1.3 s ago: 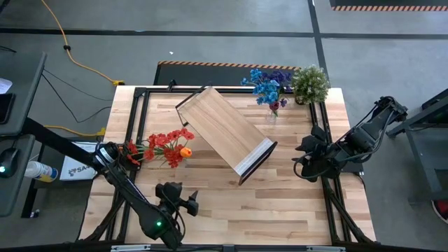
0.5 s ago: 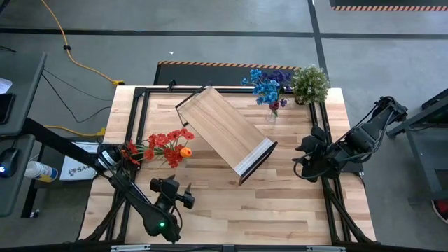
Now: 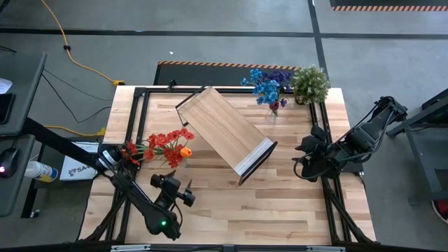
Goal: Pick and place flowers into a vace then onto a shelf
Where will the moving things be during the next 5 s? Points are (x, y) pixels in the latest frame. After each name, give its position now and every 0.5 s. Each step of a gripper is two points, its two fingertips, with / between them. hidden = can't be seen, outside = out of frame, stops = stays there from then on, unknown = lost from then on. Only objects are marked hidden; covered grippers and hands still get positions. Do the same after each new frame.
glass vase with red and orange flowers: (164, 148) (164, 148) (164, 148) (164, 148) (165, 148) (166, 148) (169, 148) (172, 149) (173, 149) (174, 150) (176, 152)
small red blossom: (173, 162) (173, 162) (173, 162) (173, 162) (174, 161) (175, 160) (177, 160) (180, 161) (181, 162) (182, 163) (184, 164)
robot's left gripper: (175, 170)/(192, 179) (170, 168)/(187, 175) (171, 160)/(189, 165) (170, 158)/(188, 163) (171, 153)/(189, 157) (171, 150)/(189, 154) (174, 148)/(191, 154) (178, 149)/(195, 155) (178, 149)/(195, 156) (177, 151)/(193, 156) (180, 151)/(189, 155)

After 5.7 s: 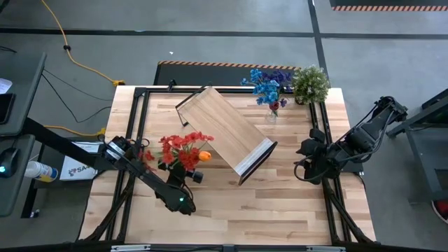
glass vase with red and orange flowers: (178, 153) (182, 127) (185, 102) (187, 88) (191, 82) (194, 83) (197, 82) stops
small red blossom: (188, 165) (176, 181) (165, 197) stops
robot's left gripper: (183, 152)/(192, 156) (193, 147)/(202, 152) (197, 110)/(208, 114) (190, 88)/(201, 88) (192, 90)/(203, 90) (197, 93)/(207, 93) (202, 93)/(212, 93) (200, 96)/(213, 97) stops

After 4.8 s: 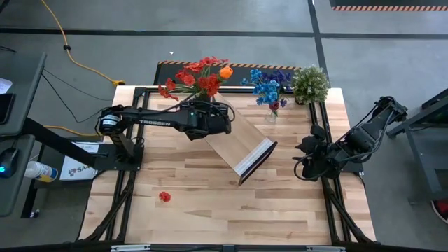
robot's left gripper: (200, 94)/(213, 95) (198, 95)/(217, 97) (200, 98)/(218, 101) (200, 102)/(219, 107) (201, 105)/(220, 111) (204, 117)/(222, 125) (208, 144)/(224, 157) (206, 155)/(221, 169) (205, 156)/(219, 170) stops
robot's right gripper: (292, 158)/(294, 148) (293, 159)/(295, 150) (293, 159)/(295, 150) (293, 158)/(295, 149) (294, 157)/(296, 148) (294, 156)/(296, 147) (293, 147)/(296, 138) (289, 138)/(294, 130) (289, 142)/(293, 133) (286, 137)/(297, 120) (289, 125)/(304, 115)

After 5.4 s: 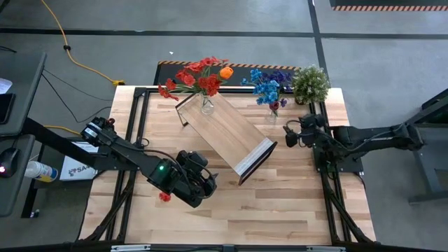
robot's right gripper: (284, 126)/(298, 118) (278, 122)/(291, 112) (277, 118)/(290, 109) (269, 117)/(282, 107) (267, 110)/(280, 101) (267, 107)/(281, 99) (268, 107)/(281, 99) (269, 107)/(279, 100) (269, 107)/(279, 101) stops

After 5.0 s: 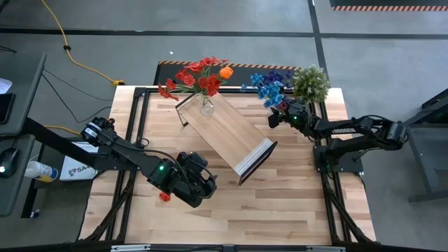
glass vase with blue and purple flowers: (271, 94) (271, 94) (270, 94) (270, 94) (270, 94) (267, 90) (264, 85) (263, 76) (269, 62) (278, 57) (287, 71)
robot's left gripper: (204, 162)/(218, 176) (204, 162)/(218, 176) (204, 162)/(218, 176) (203, 161)/(217, 176) (203, 160)/(217, 175) (203, 160)/(217, 175) (203, 161)/(217, 176) (203, 165)/(216, 179) (205, 168)/(218, 183) (204, 178)/(216, 194) (198, 188)/(210, 203)
robot's right gripper: (270, 107)/(277, 103) (270, 109)/(278, 105) (268, 110)/(277, 106) (268, 111)/(278, 105) (267, 107)/(276, 102) (270, 105)/(275, 102) (270, 104)/(275, 101) (264, 93)/(269, 89) (271, 77)/(277, 74) (276, 74)/(282, 70) (283, 89)/(287, 84)

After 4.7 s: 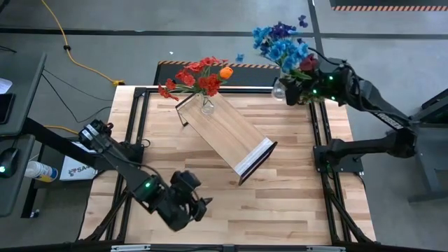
glass vase with blue and purple flowers: (282, 56) (290, 80) (277, 110) (243, 130) (241, 132) (238, 134) (234, 137) stops
robot's left gripper: (201, 182)/(213, 198) (198, 189)/(210, 205) (197, 189)/(209, 204) (180, 192)/(193, 208) (175, 199)/(186, 215) stops
robot's right gripper: (279, 78)/(284, 73) (282, 100)/(286, 95) (271, 125)/(275, 118) (250, 136)/(255, 129) (247, 140)/(252, 133) (244, 141)/(250, 135) (241, 144)/(247, 139) (241, 145)/(246, 139) stops

